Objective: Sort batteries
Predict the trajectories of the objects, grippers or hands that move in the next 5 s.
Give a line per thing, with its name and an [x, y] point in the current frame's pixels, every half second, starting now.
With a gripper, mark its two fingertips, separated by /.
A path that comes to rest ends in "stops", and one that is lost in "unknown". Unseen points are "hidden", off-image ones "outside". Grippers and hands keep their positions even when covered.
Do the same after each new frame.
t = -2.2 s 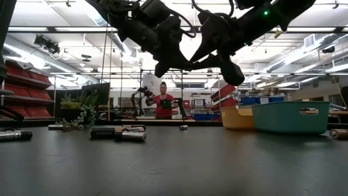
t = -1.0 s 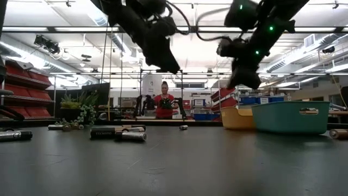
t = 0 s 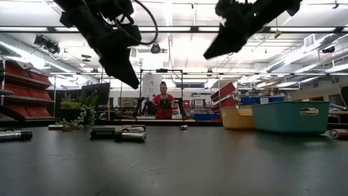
silver and black battery: [131, 136] [131, 136] [131, 136] [131, 136] [131, 136] [136, 135] [153, 107] [185, 56] [199, 39] [202, 41] [201, 54]
black and copper battery: [109, 133] [109, 133] [109, 133] [109, 133] [99, 132] [88, 130] [81, 129] [78, 128] stops
black and copper battery: [129, 132] [129, 132] [129, 132] [129, 132] [127, 132] [125, 132] [116, 132] [100, 130] [90, 129] stops
left gripper: [136, 88]/[138, 85] [110, 86]/[112, 84] [134, 103]/[139, 101] [138, 136]/[148, 132] [141, 142]/[148, 137] [146, 139]/[150, 136] [160, 110]/[164, 108] [190, 56]/[192, 54] [205, 36]/[207, 34] [207, 37]/[207, 35] [197, 44]/[195, 43]
right gripper: [206, 59]/[204, 56] [188, 46]/[185, 40] [191, 54]/[189, 50] [192, 56]/[190, 51] [192, 56]/[190, 51] [192, 56]/[190, 51] [197, 68]/[195, 65] [199, 68]/[197, 64] [195, 53]/[192, 49] [193, 51]/[191, 47] [194, 61]/[193, 58]

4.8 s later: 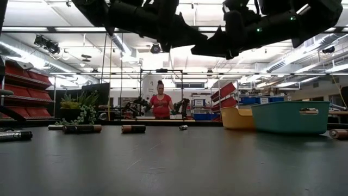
silver and black battery: [201, 44] [200, 69] [234, 105] hidden hidden hidden hidden hidden hidden hidden hidden
copper-topped battery: [67, 127] [67, 127] [67, 127] [67, 127] [67, 127] [67, 127] [67, 127] [64, 127] [65, 127] [106, 91] [146, 71]
left gripper: [207, 39]/[206, 37] [183, 52]/[179, 53] [117, 88]/[119, 86] [98, 96]/[100, 95] [73, 105]/[79, 103] [59, 114]/[73, 112] [58, 127]/[73, 125] [58, 133]/[70, 131] [60, 132]/[69, 131] [105, 93]/[110, 92] [146, 73]/[149, 72]
right gripper: [192, 53]/[191, 50] [197, 73]/[195, 71] [233, 106]/[232, 104] [213, 84]/[211, 82] [195, 65]/[193, 62] [195, 60]/[192, 57] [197, 61]/[195, 57] [198, 62]/[196, 57] [199, 62]/[197, 58] [202, 70]/[200, 67] [201, 64]/[199, 61]

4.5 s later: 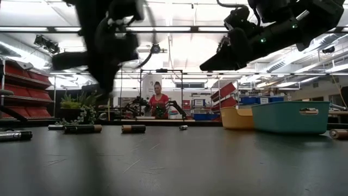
copper-topped battery: [106, 91] [146, 71] [186, 51] [220, 50] [247, 76] hidden hidden hidden hidden hidden hidden
left gripper: [105, 93]/[110, 92] [146, 73]/[149, 72] [186, 54]/[187, 51] [199, 53]/[200, 50] [170, 80]/[172, 78] [151, 100]/[155, 98] [147, 98]/[151, 96] [154, 88]/[158, 85] [157, 97]/[160, 93] [165, 89]/[168, 85] [170, 84]/[172, 82]
right gripper: [202, 70]/[200, 67] [201, 64]/[199, 61] [200, 58]/[198, 55] [212, 65]/[210, 62] [244, 90]/[242, 87] [270, 106]/[268, 103] [258, 87]/[256, 84] [209, 56]/[206, 52] [194, 64]/[192, 61] [214, 53]/[209, 49] [295, 46]/[279, 40]

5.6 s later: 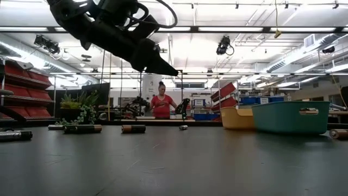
left gripper: [176, 76]/[178, 73] [177, 74]/[180, 71] [176, 77]/[178, 74] [173, 81]/[175, 79] [171, 84]/[173, 81] [171, 85]/[173, 82] [171, 85]/[173, 82] [171, 85]/[173, 82] [170, 86]/[172, 82] [170, 86]/[172, 83] [173, 79]/[175, 76]

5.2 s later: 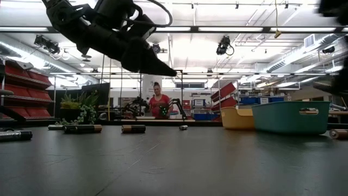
slim dark battery: [328, 89] [259, 68] [247, 76] hidden hidden hidden hidden hidden hidden hidden hidden
left gripper: [175, 76]/[177, 73] [176, 74]/[178, 71] [173, 79]/[175, 76] [171, 83]/[173, 80] [172, 82]/[174, 79] [172, 82]/[174, 79] [171, 84]/[173, 80] [169, 86]/[172, 82] [169, 87]/[172, 82] [169, 87]/[172, 82] [167, 89]/[170, 85]
right gripper: [334, 93]/[332, 90] [260, 69]/[258, 67] [255, 78]/[252, 77] [287, 91]/[284, 90] [322, 113]/[319, 112] [319, 121]/[316, 120] [316, 116]/[312, 115] [308, 115]/[300, 114] [314, 124]/[302, 123] [309, 124]/[298, 123] [309, 126]/[299, 125]

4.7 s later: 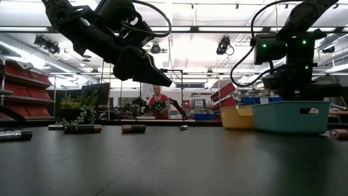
left gripper: [169, 87]/[172, 82] [167, 90]/[170, 86] [165, 93]/[168, 88] [163, 91]/[167, 87] [163, 88]/[166, 85] [164, 84]/[167, 80] [164, 84]/[166, 81] [163, 84]/[166, 80] [162, 84]/[165, 80] [160, 85]/[163, 81] [159, 86]/[162, 82]
right gripper: [307, 124]/[296, 123] [312, 127]/[301, 126] [312, 127]/[303, 126] [311, 126]/[304, 125] [309, 123]/[306, 122] [295, 106]/[292, 106] [273, 89]/[271, 88] [295, 79]/[293, 79] outside outside outside

